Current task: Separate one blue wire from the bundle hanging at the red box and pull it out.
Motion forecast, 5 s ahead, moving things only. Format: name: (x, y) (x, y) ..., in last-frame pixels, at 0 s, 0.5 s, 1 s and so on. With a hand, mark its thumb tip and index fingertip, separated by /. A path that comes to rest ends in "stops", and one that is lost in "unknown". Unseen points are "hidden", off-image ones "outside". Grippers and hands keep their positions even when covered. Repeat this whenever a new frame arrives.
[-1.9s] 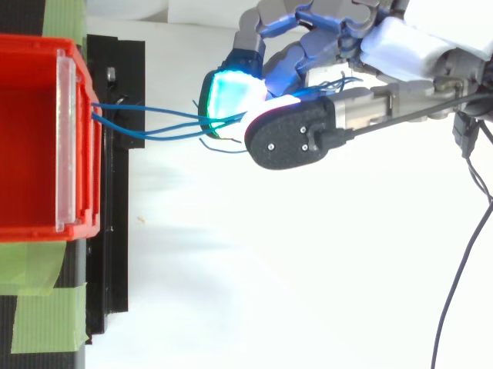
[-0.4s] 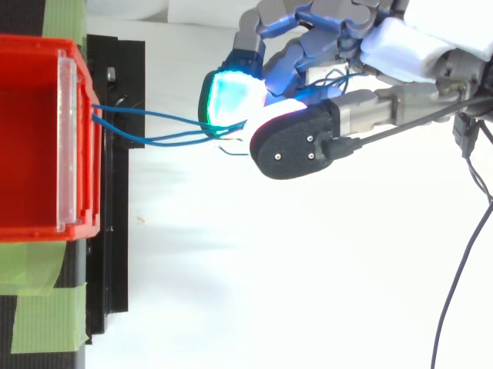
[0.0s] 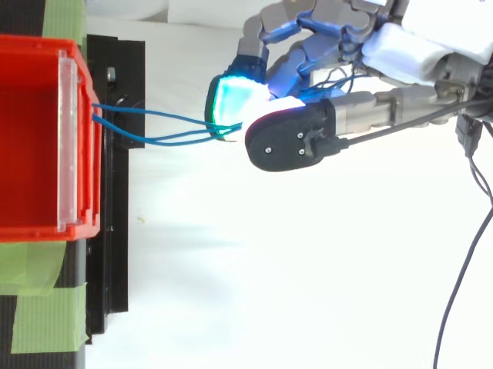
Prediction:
blue wire: (234, 127) (233, 128) (233, 130) (232, 123) (231, 120) (229, 117) (226, 118) (228, 119) (230, 120) (228, 120) (225, 121)
robot hand: (251, 139)/(234, 131) (253, 152)/(232, 139) (250, 155)/(226, 141) (248, 140)/(223, 134) (246, 139)/(221, 131) (245, 145)/(219, 127) (250, 156)/(220, 127) (253, 153)/(220, 127) (249, 146)/(220, 127) stops

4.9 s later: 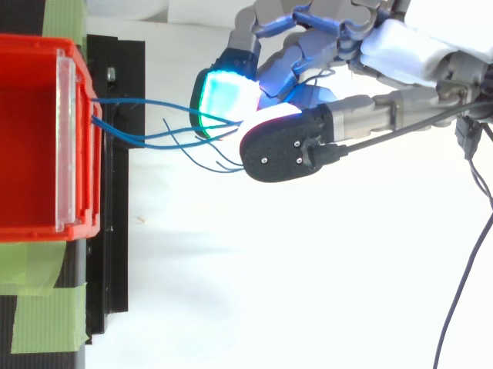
robot hand: (246, 147)/(221, 130) (250, 145)/(224, 132) (254, 150)/(223, 131) (255, 148)/(223, 133) (251, 143)/(224, 135) (250, 148)/(225, 135) (254, 162)/(224, 134) (253, 155)/(223, 133) (252, 135)/(224, 135) (256, 141)/(224, 135) (259, 155)/(224, 135)

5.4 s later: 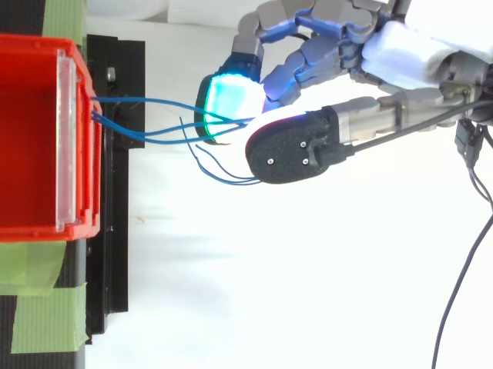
blue wire: (225, 119) (224, 120) (224, 120) (225, 121) (223, 124) (221, 127) stops
robot hand: (252, 148)/(225, 135) (253, 152)/(225, 135) (253, 152)/(226, 135) (254, 149)/(227, 136) (255, 157)/(229, 141) (257, 165)/(230, 146) (259, 172)/(230, 148) (258, 166)/(230, 148) (258, 161)/(230, 148) (257, 151)/(230, 147) (255, 152)/(230, 147)

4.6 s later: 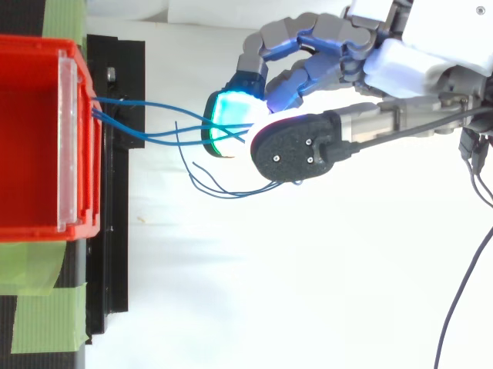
blue wire: (219, 128) (218, 128) (216, 129) (213, 140) (177, 143) stops
robot hand: (256, 148)/(230, 147) (254, 153)/(230, 147) (254, 161)/(230, 148) (256, 151)/(230, 147) (251, 146)/(230, 149) (253, 163)/(230, 152) (258, 155)/(230, 154) (257, 163)/(229, 155) (255, 170)/(229, 156) (254, 175)/(229, 157) (252, 170)/(228, 159)

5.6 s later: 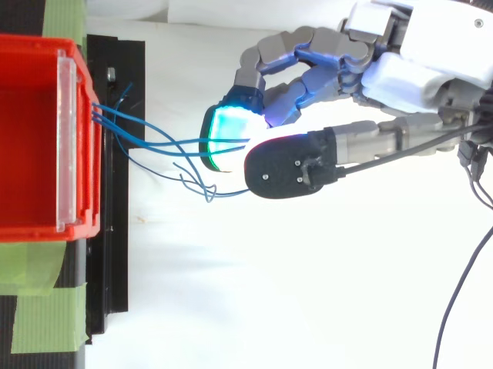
robot hand: (250, 164)/(227, 161) (255, 169)/(227, 161) (251, 163)/(227, 163) (256, 175)/(228, 164) (254, 160)/(227, 163) (248, 156)/(227, 164) (250, 160)/(228, 164) (253, 163)/(228, 164) (250, 160)/(227, 164) (250, 163)/(228, 164) (250, 168)/(228, 165)

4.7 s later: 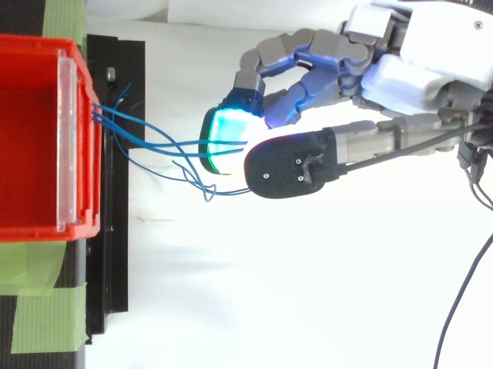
robot hand: (250, 164)/(228, 165) (253, 175)/(228, 165) (255, 178)/(227, 165) (251, 161)/(227, 164) (248, 150)/(227, 164) (249, 158)/(228, 164) (252, 165)/(228, 164) (256, 172)/(229, 164) (255, 165)/(229, 164) (250, 157)/(229, 164) (249, 158)/(230, 164)

